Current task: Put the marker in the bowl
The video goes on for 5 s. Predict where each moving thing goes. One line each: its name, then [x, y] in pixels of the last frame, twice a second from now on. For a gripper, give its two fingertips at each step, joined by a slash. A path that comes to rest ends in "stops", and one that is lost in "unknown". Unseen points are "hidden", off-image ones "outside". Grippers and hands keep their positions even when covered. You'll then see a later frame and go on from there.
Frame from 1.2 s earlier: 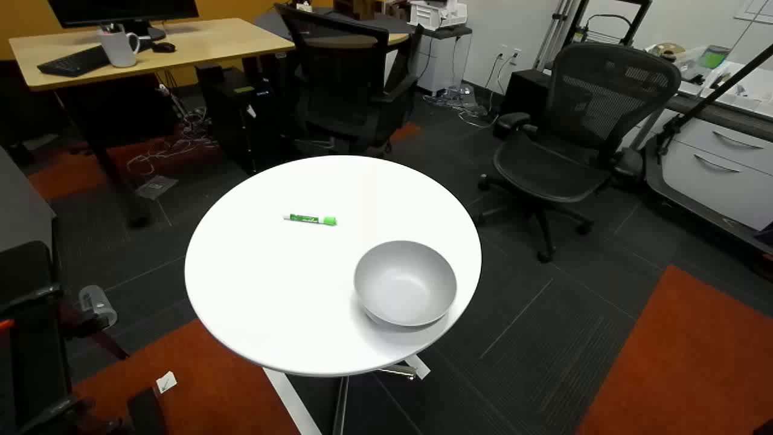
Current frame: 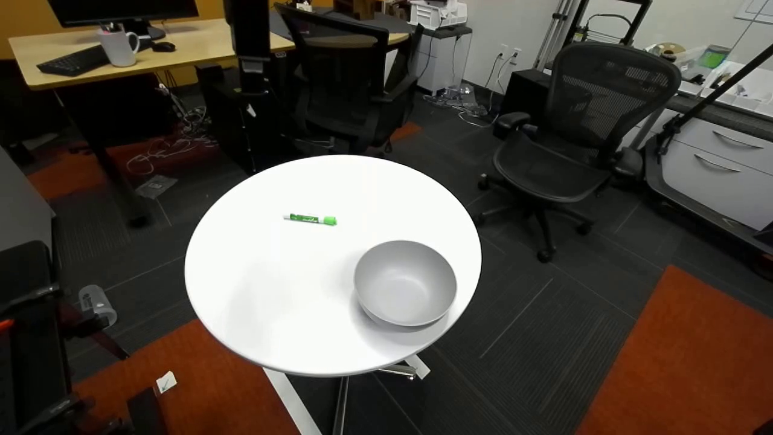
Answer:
green and white marker: [310, 219] [310, 219] [310, 219] [310, 219] [310, 218] [310, 218] [312, 216] [339, 211] [387, 211] [406, 224] [405, 265]
black robot gripper: [255, 95]/[260, 80] [276, 148]/[281, 124] [287, 187]/[293, 159] [299, 210]/[304, 184] [305, 215]/[308, 195] [311, 220]/[313, 207] [316, 223]/[317, 213] [345, 218]/[345, 208] [393, 220]/[391, 208] [411, 235]/[410, 222] [409, 248]/[406, 227]

